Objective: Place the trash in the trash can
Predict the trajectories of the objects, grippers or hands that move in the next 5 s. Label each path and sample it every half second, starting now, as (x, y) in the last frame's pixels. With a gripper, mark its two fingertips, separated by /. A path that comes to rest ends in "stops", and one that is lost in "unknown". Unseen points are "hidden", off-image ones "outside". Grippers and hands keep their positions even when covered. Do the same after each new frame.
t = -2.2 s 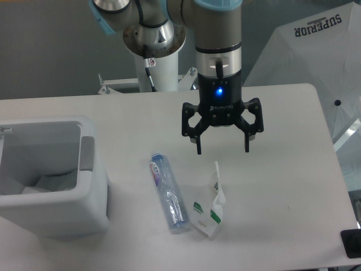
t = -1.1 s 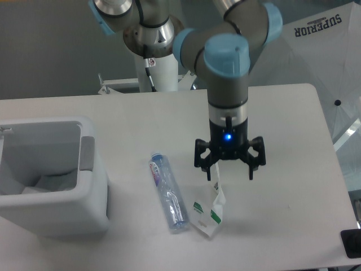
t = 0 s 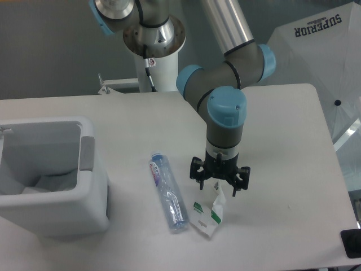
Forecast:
white and green plastic wrapper: (210, 207) (209, 211) (205, 217) (185, 212) (130, 179) (71, 156) (26, 143) (29, 162) (28, 177) (41, 181) (61, 183)
gripper: (234, 193)/(203, 187) (219, 193)/(215, 192) (221, 196)/(221, 196) (207, 189)/(207, 189) (152, 134)/(152, 134) (55, 109)/(55, 109) (29, 127)/(29, 127) (42, 150)/(42, 150) (58, 166)/(42, 155) (60, 154)/(23, 128) (167, 154)/(120, 141)

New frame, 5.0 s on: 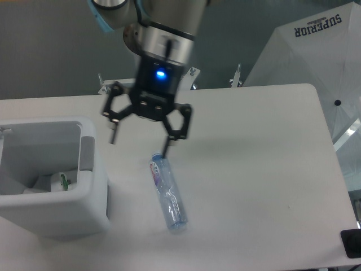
gripper: (167, 154)/(120, 141) (216, 179)/(178, 180) (210, 203)/(177, 206) (200, 211)/(168, 214) (197, 215)/(165, 217) (196, 216)/(165, 219) (192, 222)/(162, 223) (192, 221)/(162, 223) (190, 221)/(163, 222) (185, 221)/(162, 222) (184, 222)/(163, 223)

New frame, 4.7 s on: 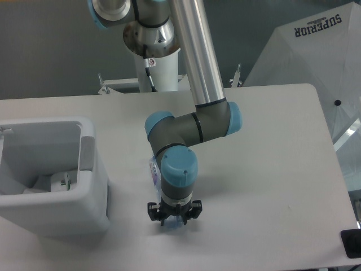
clear plastic bottle: (166, 193) (166, 193) (165, 194) (165, 192) (174, 188) (162, 173) (112, 155) (43, 161) (39, 169) (68, 167) (70, 167)
gripper: (184, 222)/(163, 223) (184, 222)/(163, 223) (184, 222)/(164, 222) (184, 221)/(164, 222) (207, 218)/(181, 223) (216, 182)/(181, 191) (134, 174)/(92, 178) (55, 186)/(16, 184) (48, 194)/(12, 191) (55, 193)/(12, 190) (86, 190)/(31, 188)

